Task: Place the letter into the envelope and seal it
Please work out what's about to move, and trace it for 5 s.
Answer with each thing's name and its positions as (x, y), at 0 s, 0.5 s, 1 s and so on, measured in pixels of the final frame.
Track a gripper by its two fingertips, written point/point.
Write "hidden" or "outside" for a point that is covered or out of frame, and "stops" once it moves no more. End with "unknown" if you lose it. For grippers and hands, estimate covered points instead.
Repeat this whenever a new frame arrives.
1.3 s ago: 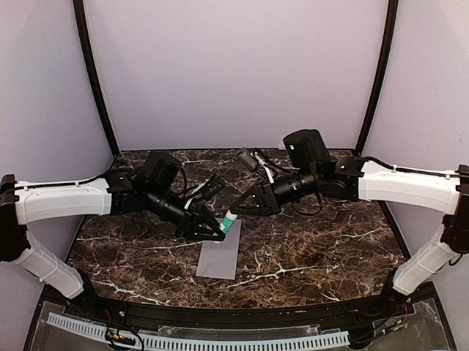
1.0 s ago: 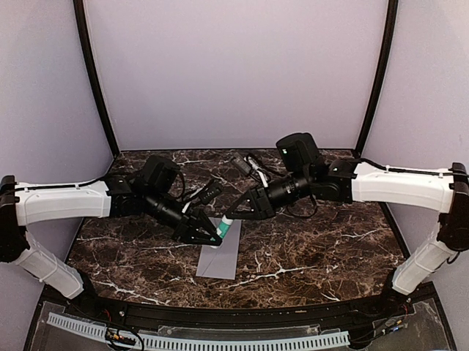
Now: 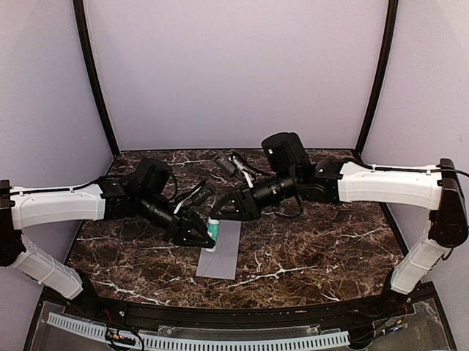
green and white glue stick: (212, 235) (216, 215) (218, 203) (218, 202) (219, 202) (225, 197) (241, 184) (254, 179) (251, 182) (251, 185) (251, 187)
robot's left gripper: (214, 238)/(213, 241) (220, 217)/(220, 221) (220, 211)/(221, 215) (220, 210)/(221, 214) (219, 211)/(220, 215) (210, 196)/(217, 206) (153, 154)/(168, 157) (138, 152)/(154, 150) stops
robot's right gripper: (211, 220)/(212, 217) (219, 225)/(228, 216) (225, 196)/(240, 190) (214, 192)/(226, 189) (212, 193)/(217, 191) (220, 188)/(226, 186) (239, 168)/(245, 167) (252, 171)/(257, 169) (247, 175)/(252, 173) (247, 179)/(252, 178) (241, 182)/(256, 176)

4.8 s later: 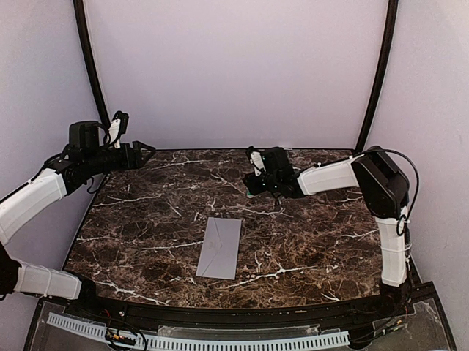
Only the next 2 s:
robot's left gripper: (139, 152)/(154, 150) (139, 152)/(155, 150) (119, 172)/(134, 165) (100, 192)/(116, 186) (98, 183)/(117, 179)
robot's right gripper: (244, 180)/(254, 177) (238, 178)/(258, 171) (279, 151)/(302, 151) (356, 170)/(378, 177) (359, 181)/(382, 184)

